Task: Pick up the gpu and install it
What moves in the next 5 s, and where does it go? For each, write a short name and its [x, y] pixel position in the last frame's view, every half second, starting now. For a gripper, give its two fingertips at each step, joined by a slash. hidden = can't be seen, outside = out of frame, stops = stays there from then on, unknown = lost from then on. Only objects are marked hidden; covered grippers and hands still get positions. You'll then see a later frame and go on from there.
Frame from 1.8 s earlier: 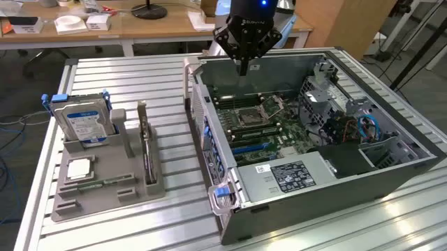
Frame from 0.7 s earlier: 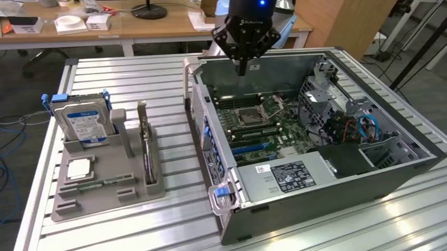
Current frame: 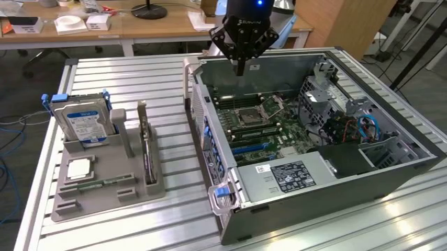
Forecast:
gripper: [237, 75]/[237, 75] [236, 75]/[236, 75] [235, 75]/[234, 75] [233, 75]/[233, 75] [231, 75]/[230, 75] [226, 76]/[226, 76] [223, 76]/[223, 76] [219, 76]/[219, 77] [214, 77]/[214, 77] [209, 77]/[209, 77] [206, 78]/[205, 78]

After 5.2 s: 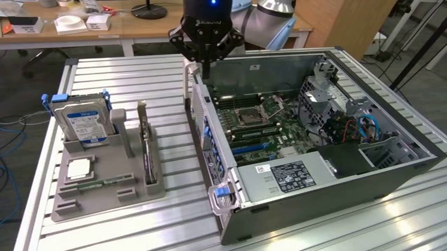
gripper: [204, 78]/[204, 78] [200, 79]/[200, 79] [197, 79]/[197, 79] [196, 79]/[196, 79] [196, 79]/[196, 79] [196, 79]/[196, 79] [195, 80]/[194, 80] [191, 83]/[191, 83] [188, 84]/[188, 84] [183, 86]/[183, 86] [178, 88]/[177, 88]

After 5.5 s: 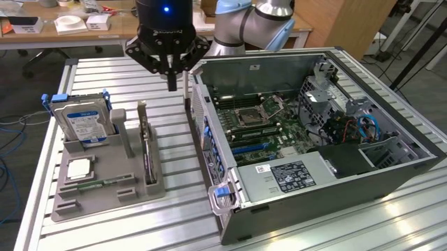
gripper: [172, 90]/[172, 90] [165, 91]/[165, 91] [157, 92]/[157, 92] [150, 92]/[149, 92] [143, 93]/[142, 93] [138, 93]/[138, 94] [138, 94]/[137, 94] [138, 94]/[137, 94] [138, 94]/[137, 94] [142, 93]/[133, 94] [149, 92]/[126, 94]

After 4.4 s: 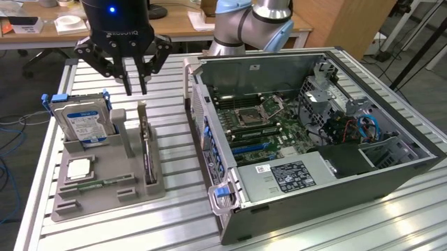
gripper: [141, 93]/[134, 94] [147, 92]/[127, 94] [152, 91]/[122, 94] [152, 91]/[122, 94] [152, 92]/[123, 94] [152, 93]/[123, 96] [152, 94]/[123, 97] stops

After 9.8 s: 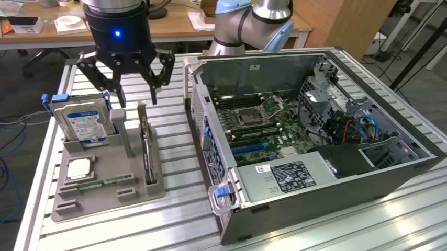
gripper: [153, 103]/[126, 106] [154, 104]/[126, 107] [154, 106]/[126, 108] [154, 107]/[127, 110] [154, 109]/[127, 112] [155, 112]/[128, 115] [155, 115]/[128, 118] [156, 121]/[129, 124] [157, 126]/[130, 129] [157, 130]/[131, 133] [158, 133]/[132, 136]

